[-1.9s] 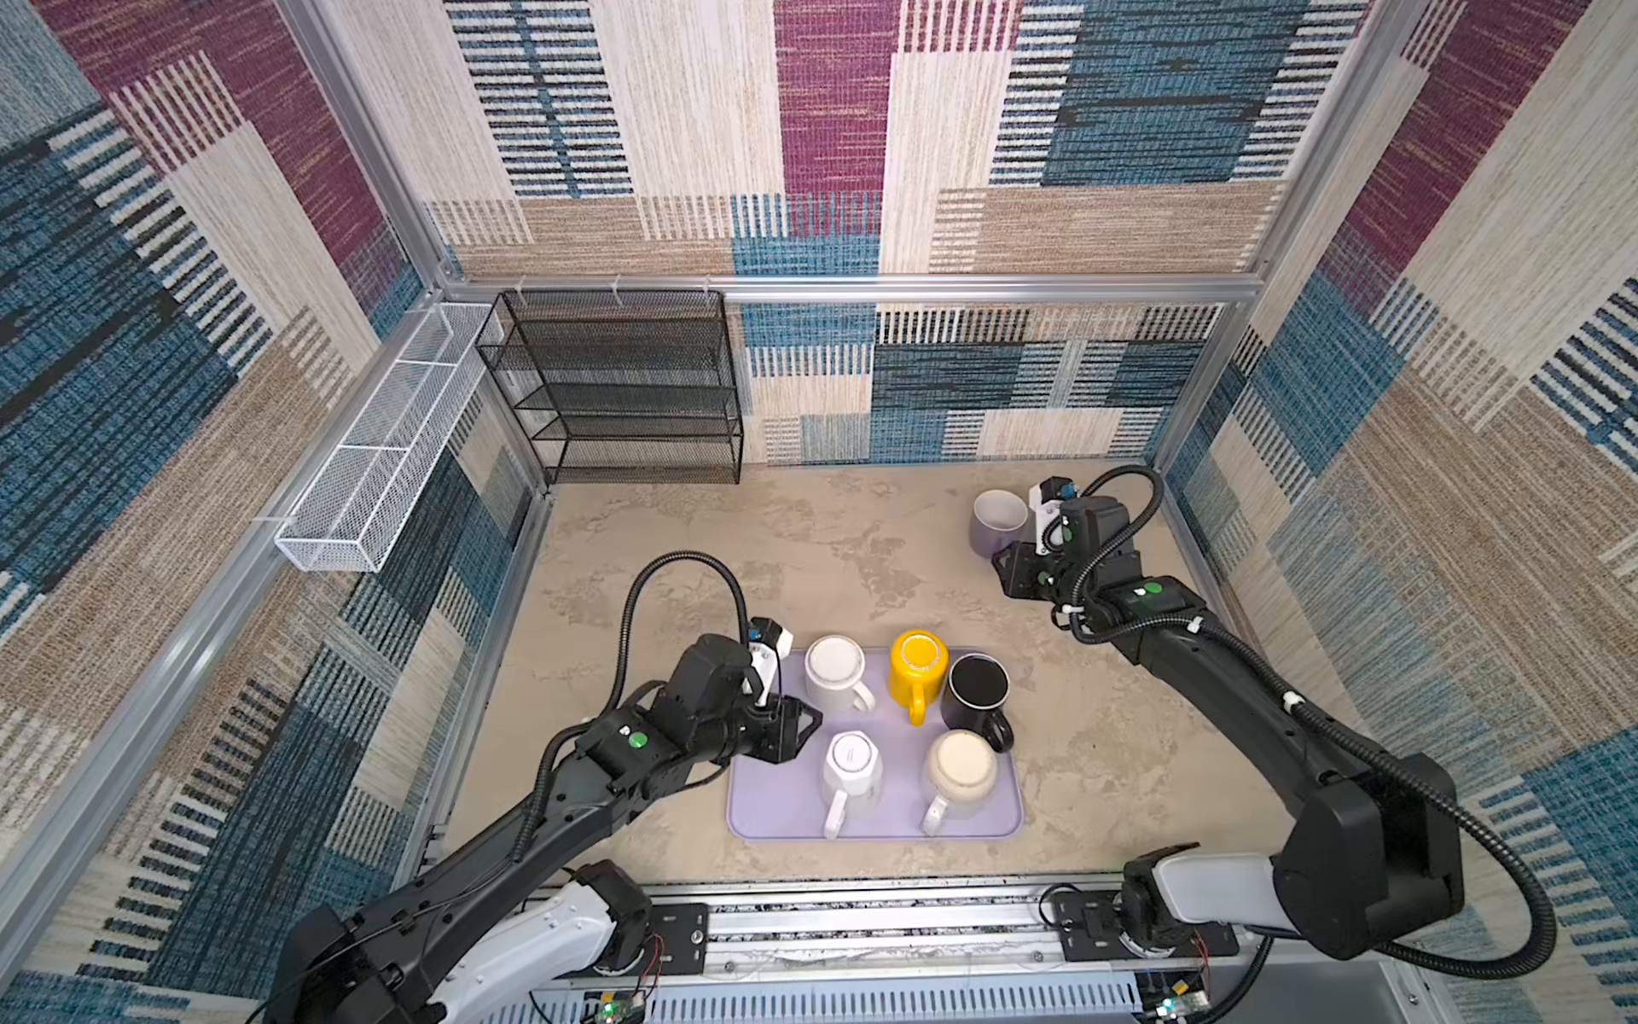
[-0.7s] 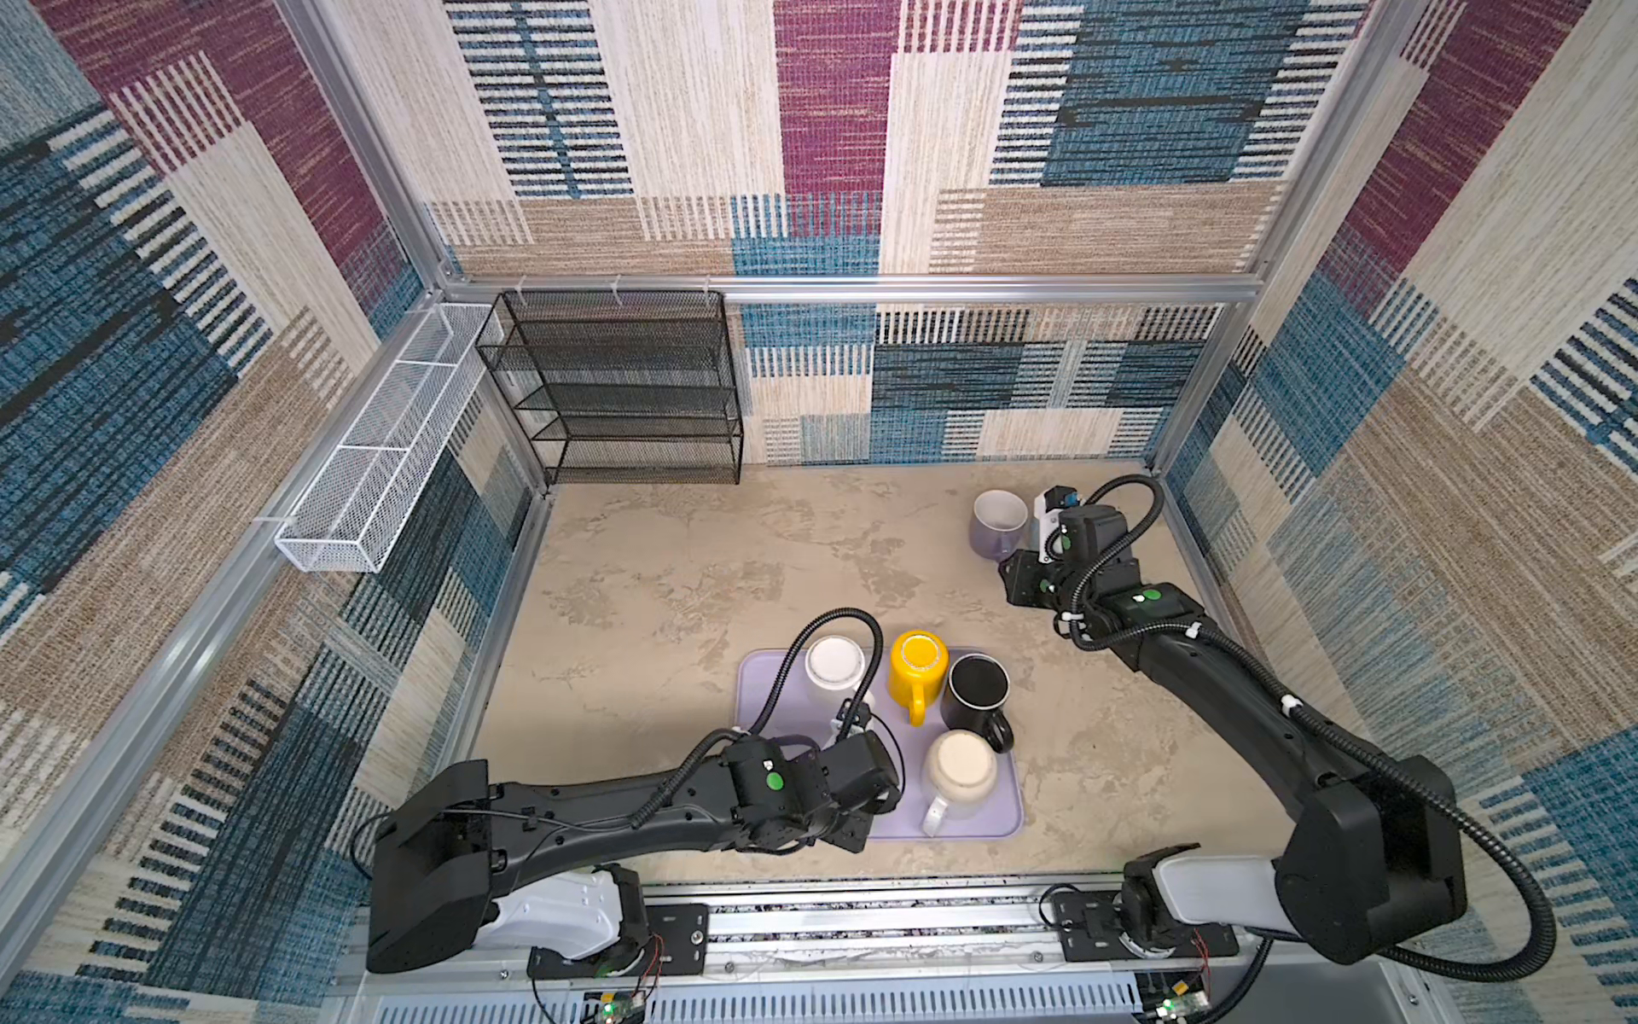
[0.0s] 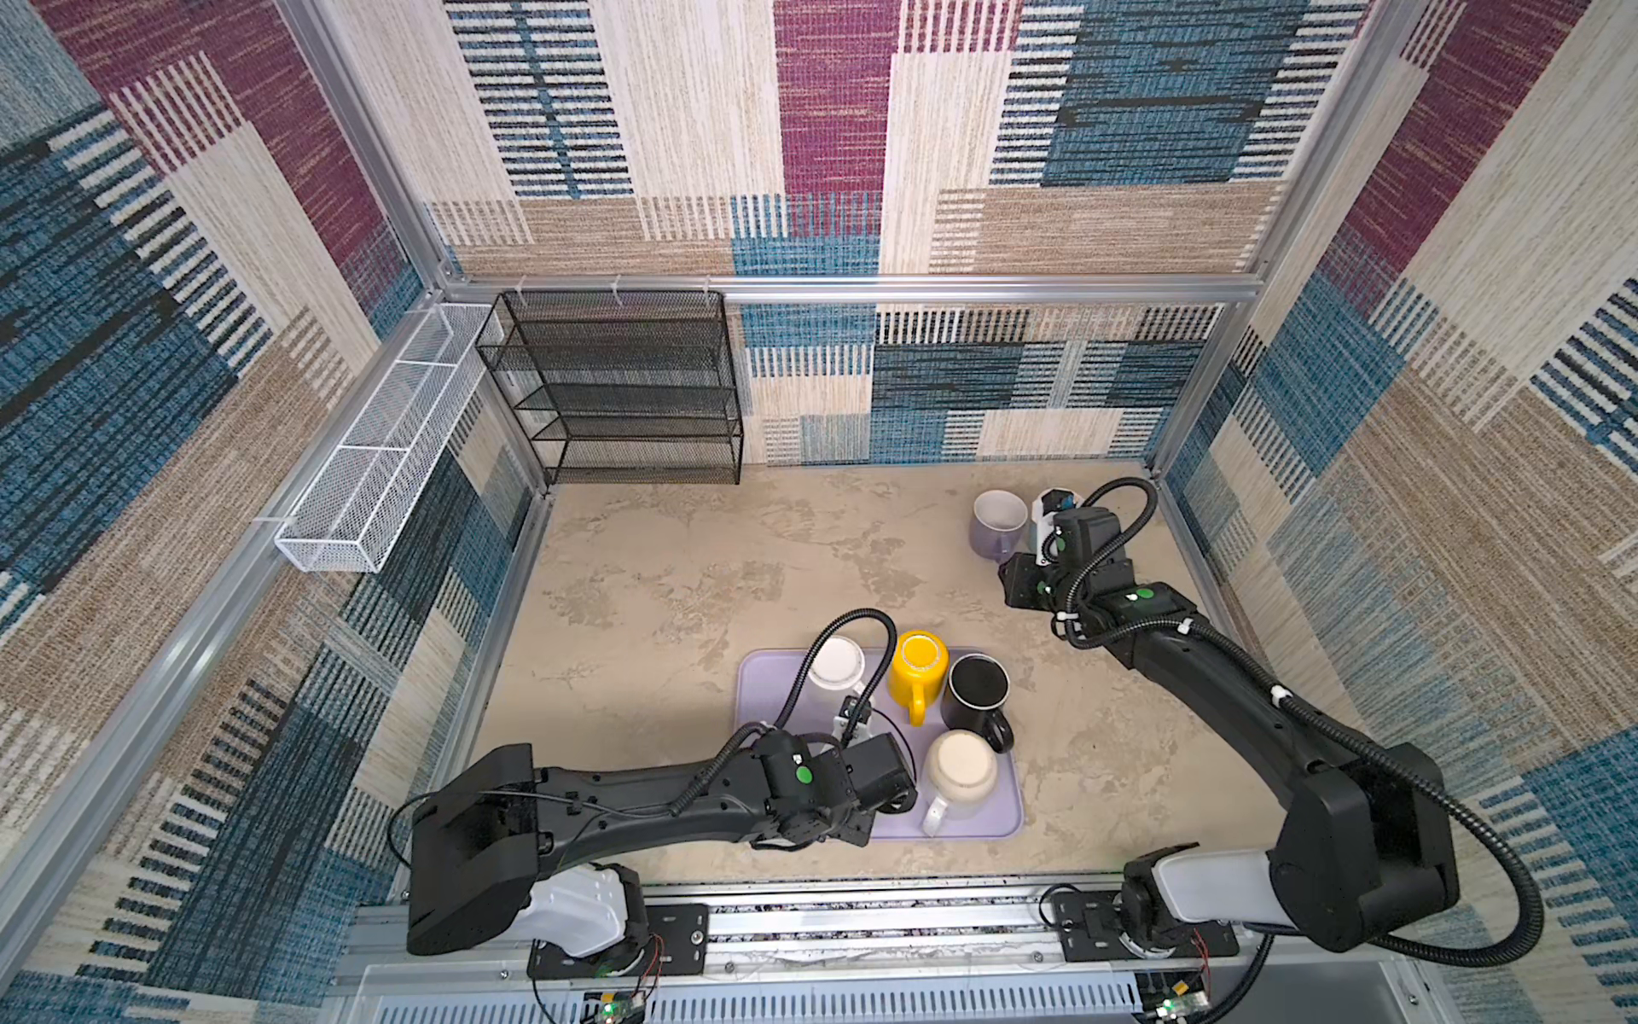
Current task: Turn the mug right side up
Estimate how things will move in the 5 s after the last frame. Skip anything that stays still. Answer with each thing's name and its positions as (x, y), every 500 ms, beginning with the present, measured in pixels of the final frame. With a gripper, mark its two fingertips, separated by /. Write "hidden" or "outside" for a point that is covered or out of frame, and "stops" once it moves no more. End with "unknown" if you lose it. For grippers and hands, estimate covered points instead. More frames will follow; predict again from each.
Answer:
white mug: (850, 771) (850, 771) hidden hidden hidden hidden (860, 755) (856, 719) (847, 637) (840, 554) (807, 544)
robot's left gripper: (833, 797)/(857, 805) (828, 795)/(849, 802) (834, 793)/(852, 799) (836, 795)/(849, 799) (837, 792)/(847, 796) (837, 795)/(846, 799) (834, 789)/(843, 794) (830, 754)/(839, 758) (831, 673)/(839, 676) (839, 586)/(847, 589) (801, 581)/(808, 583)
robot's right gripper: (1001, 570)/(1020, 573) (1001, 576)/(1020, 578) (1001, 578)/(1020, 580) (1002, 577)/(1021, 579) (1003, 577)/(1022, 578) (1004, 574)/(1023, 576) (1007, 573)/(1026, 574) (1009, 570)/(1028, 571) (993, 567)/(1011, 567) (967, 573)/(980, 571) (872, 600)/(880, 593)

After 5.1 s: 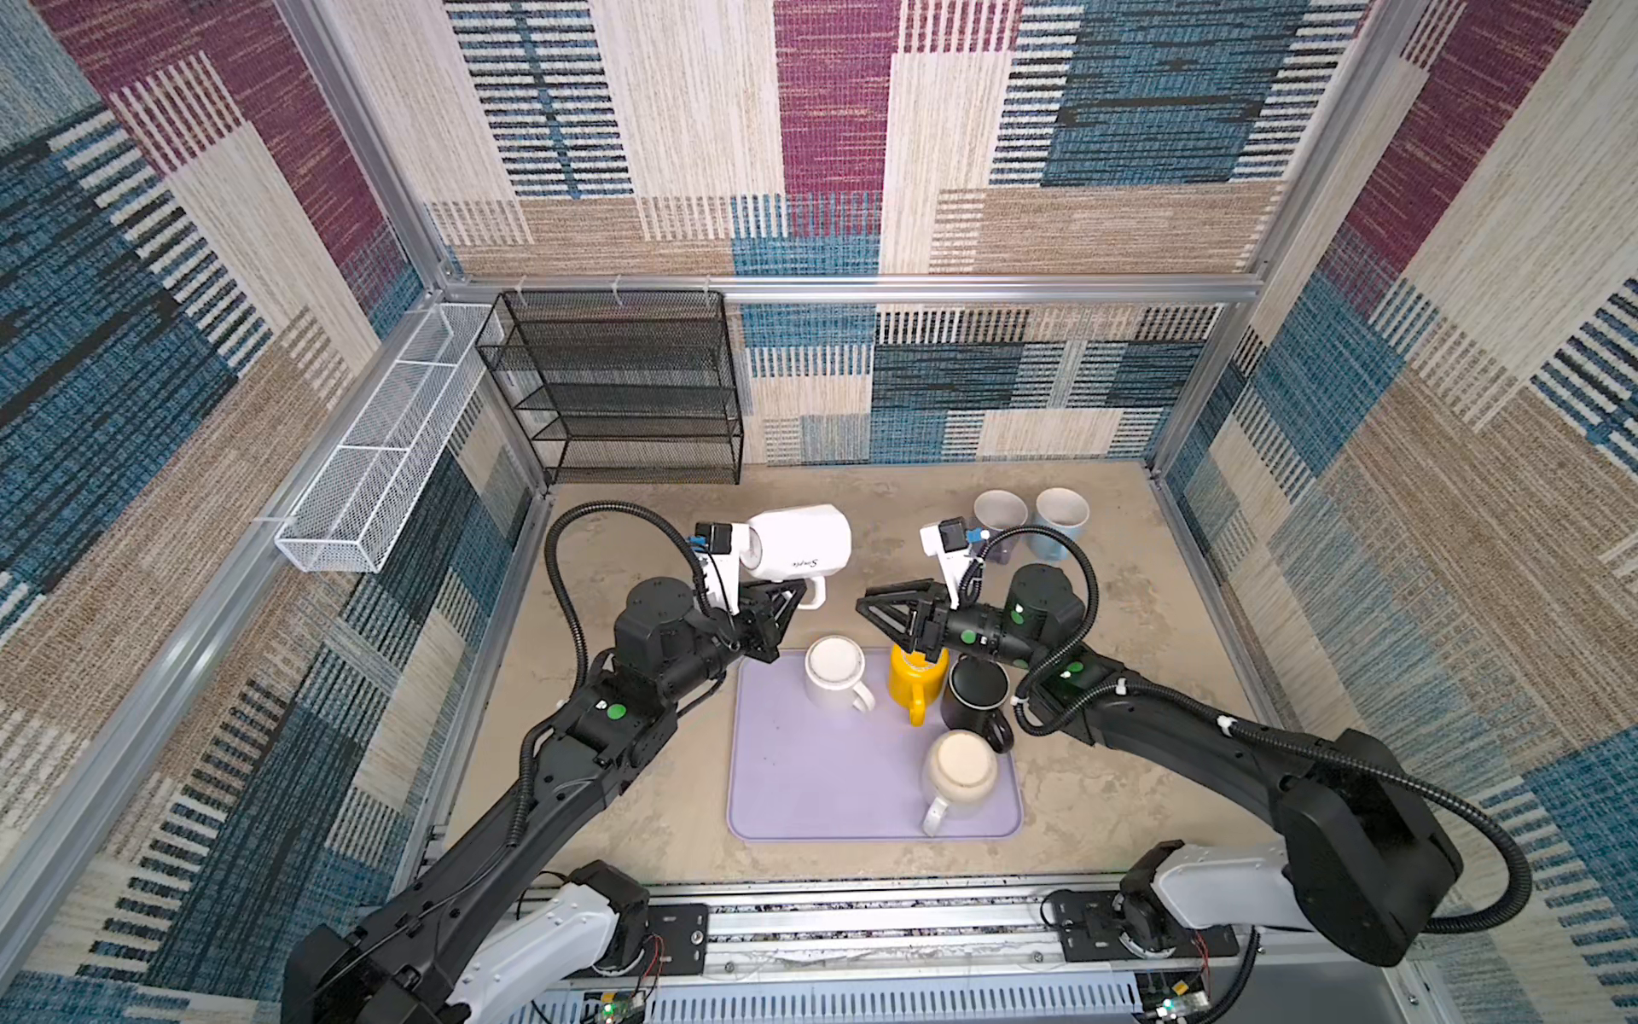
white mug: (799, 545) (806, 545) (813, 545) (817, 543) (819, 543) (819, 543) (816, 544) (815, 545) (824, 541) (835, 524) (865, 497)
robot's right gripper: (859, 604)/(867, 594) (834, 602)/(840, 588) (825, 598)/(825, 587) (833, 590)/(831, 584) (833, 590)/(832, 586) (833, 592)/(832, 588) (835, 593)/(834, 589) (838, 593)/(838, 589) (847, 588)/(849, 584) (854, 575)/(858, 571) (888, 534)/(894, 532)

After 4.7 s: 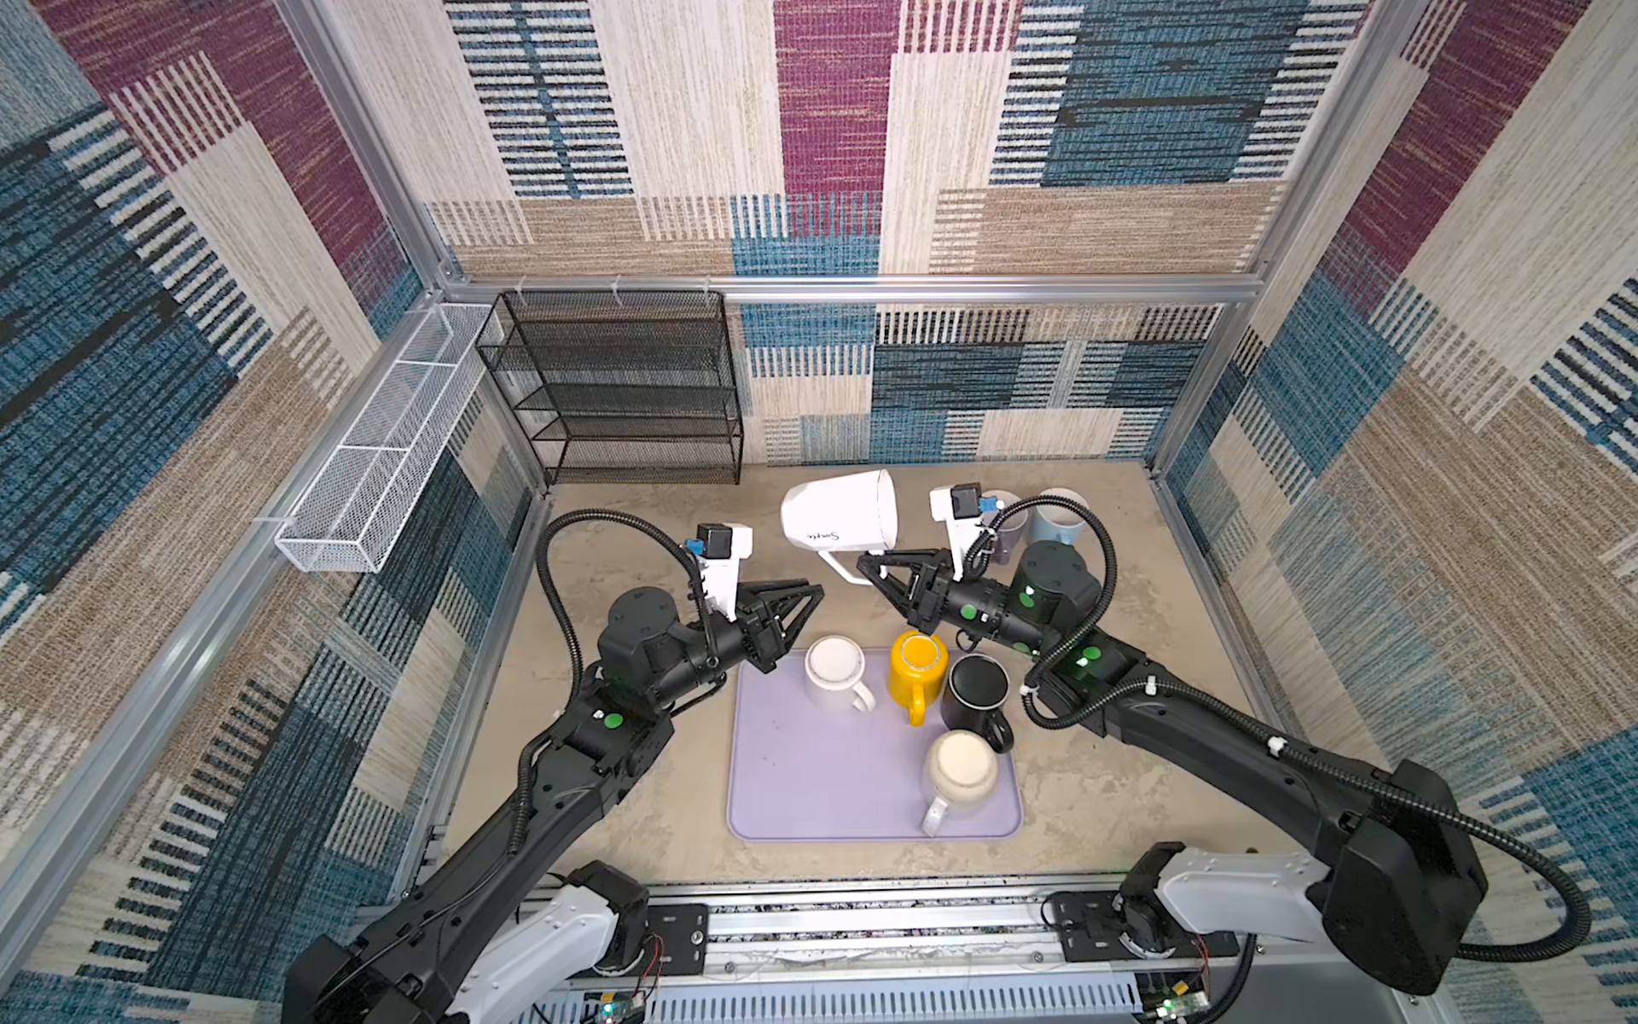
white mug: (839, 515) (881, 485) (908, 481) (923, 494) (937, 502) hidden hidden hidden hidden hidden hidden
robot's left gripper: (809, 584)/(821, 590) (803, 581)/(816, 585) (784, 582)/(799, 584) (798, 595)/(814, 598) (812, 607)/(828, 611) (818, 614)/(834, 619) (818, 614)/(834, 619) (818, 610)/(834, 615) (817, 610)/(833, 615) (811, 609)/(829, 614) (797, 633)/(817, 638)
robot's right gripper: (861, 560)/(865, 557) (904, 518)/(912, 517) (920, 515)/(930, 514) (932, 536)/(942, 536) (937, 533)/(947, 532) (947, 529)/(956, 528) (944, 529)/(953, 528) (944, 536)/(953, 534) (938, 539)/(959, 536) stops

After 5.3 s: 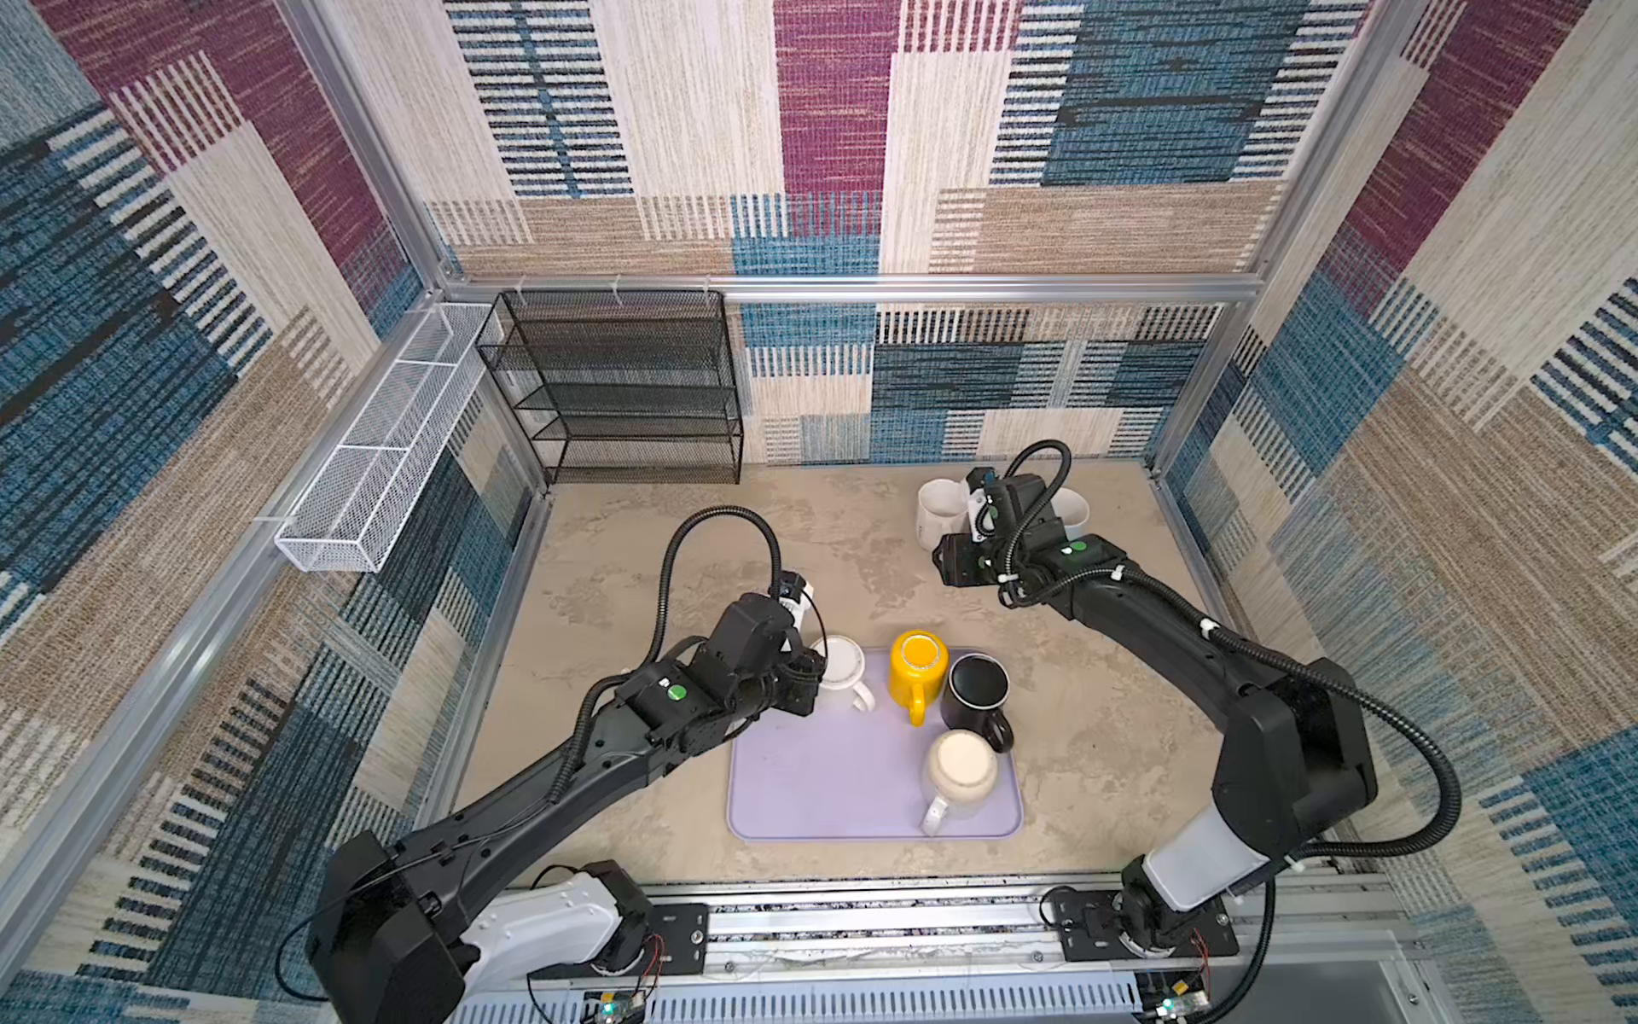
robot's left gripper: (805, 659)/(825, 664) (851, 675)/(871, 680) (900, 687)/(919, 693) (916, 688)/(935, 694) (899, 696)/(917, 703) stops

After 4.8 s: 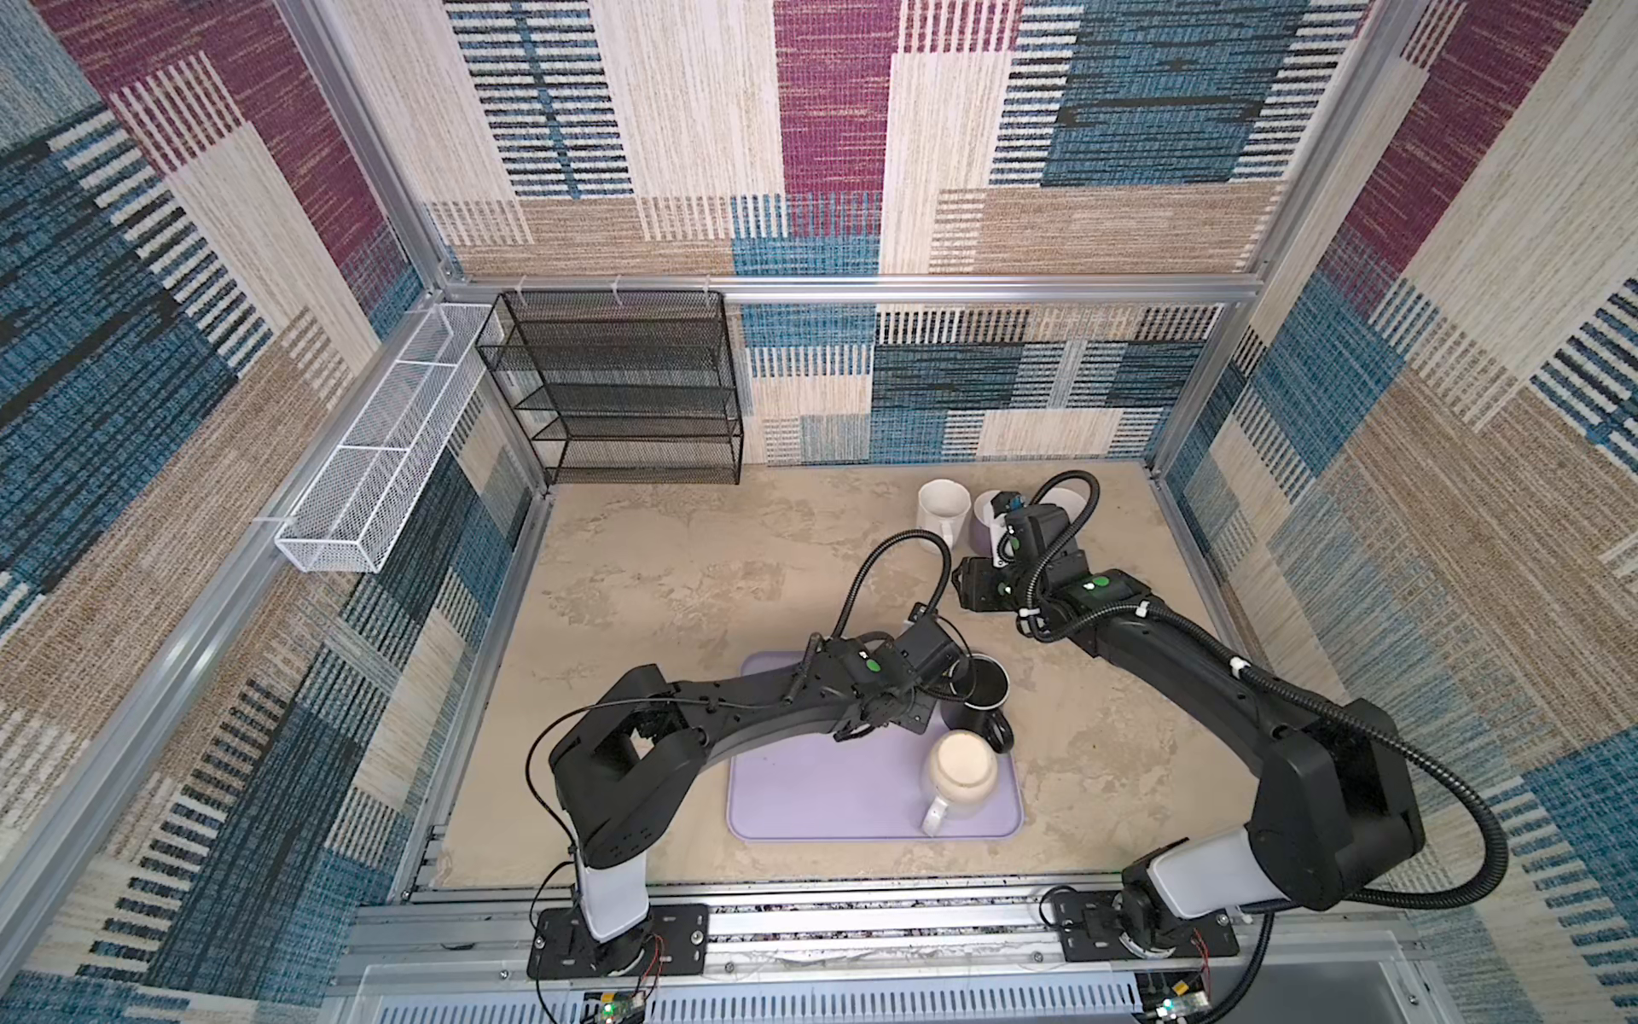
yellow mug: hidden (921, 666) (917, 663) (908, 659) (884, 644) (860, 608) (845, 567) (834, 532) stops
robot's left gripper: (902, 692)/(911, 696) (903, 692)/(912, 696) (899, 690)/(908, 694) (887, 687)/(896, 691) (864, 669)/(873, 672) (839, 641)/(847, 643) (820, 592)/(826, 592) (813, 566)/(815, 565) (815, 554)/(815, 554) (809, 561)/(809, 562) (814, 570)/(815, 572)
robot's right gripper: (955, 576)/(990, 576) (955, 576)/(990, 576) (956, 577)/(991, 577) (957, 575)/(992, 575) (957, 575)/(993, 575) (954, 578)/(989, 578) (928, 588)/(956, 587) (913, 583)/(929, 578) (879, 591)/(889, 581) (869, 586)/(874, 573) (851, 579)/(855, 565)

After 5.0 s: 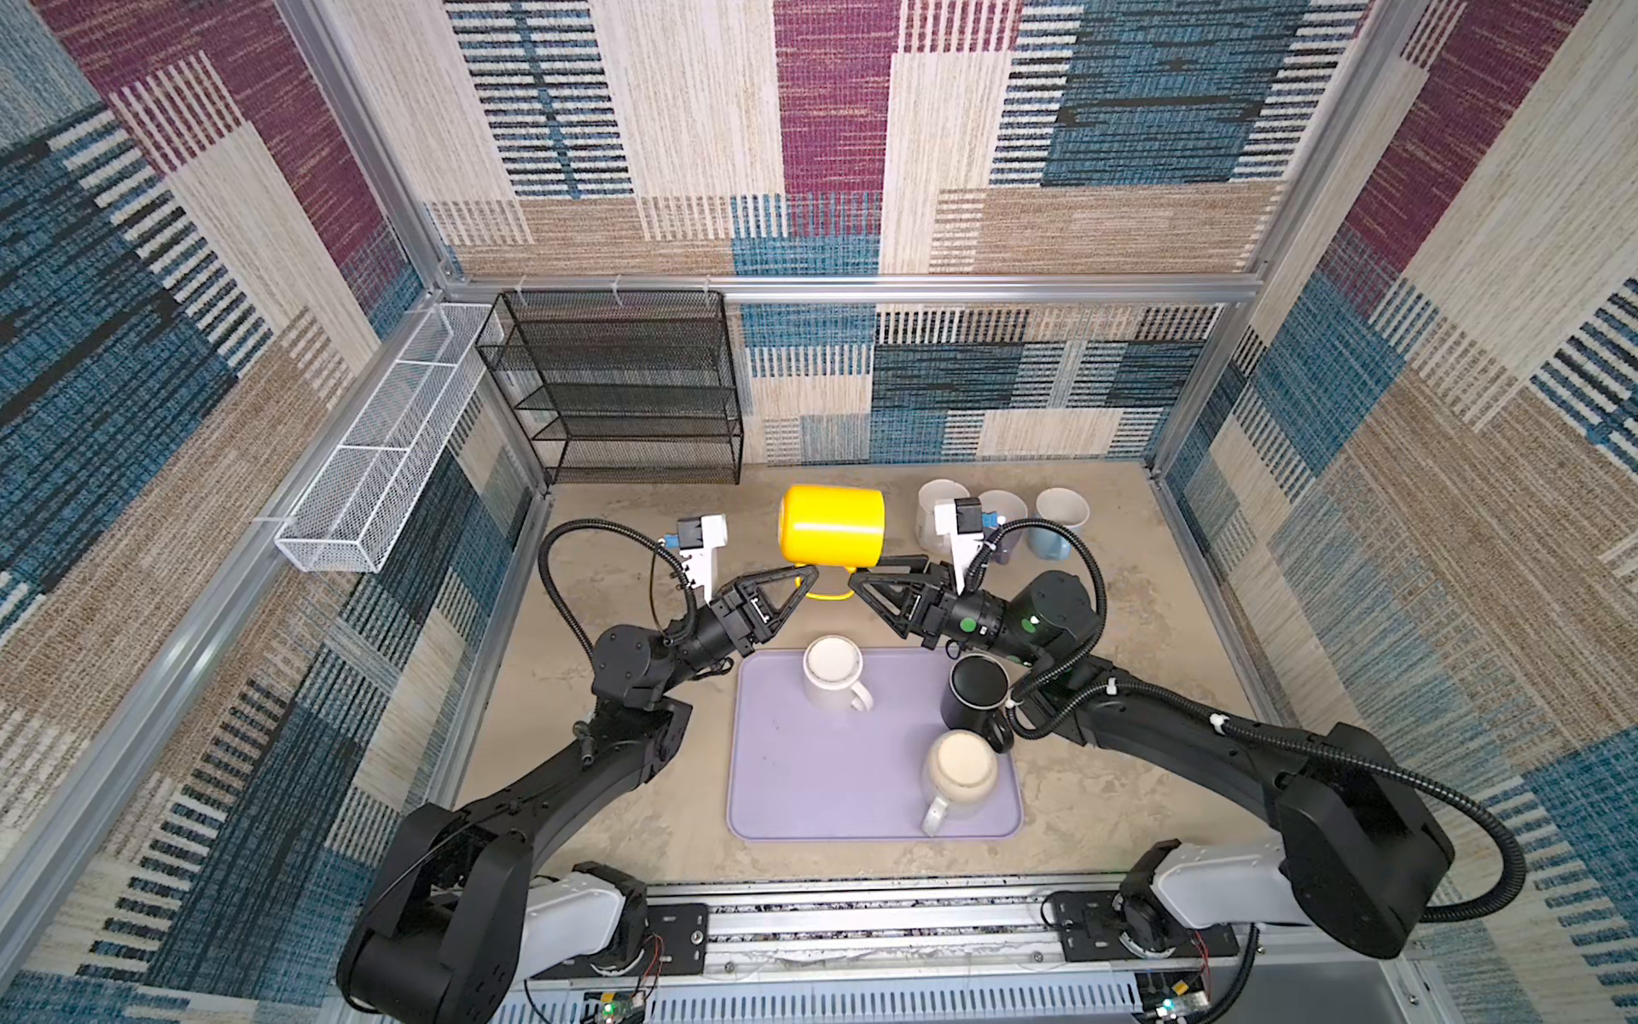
yellow mug: (832, 530) (832, 530) (828, 526) (831, 523) (836, 526) (851, 521) (871, 518) (892, 515) stops
robot's left gripper: (814, 570)/(815, 572) (815, 571)/(815, 574) (814, 571)/(814, 575) (817, 565)/(817, 568) (824, 564)/(824, 574) (822, 564)/(825, 567) (819, 571)/(828, 572) (815, 584)/(826, 583) (790, 598)/(804, 596) (787, 602)/(803, 602) (790, 609)/(805, 610)
robot's right gripper: (851, 579)/(855, 565) (844, 575)/(845, 565) (838, 572)/(838, 569) (839, 568)/(840, 565) (846, 572)/(847, 569) (861, 565)/(864, 562) (879, 562)/(883, 560) (899, 554)/(907, 553) (919, 534)/(928, 533) (916, 531)/(925, 531) (906, 524)/(916, 524)

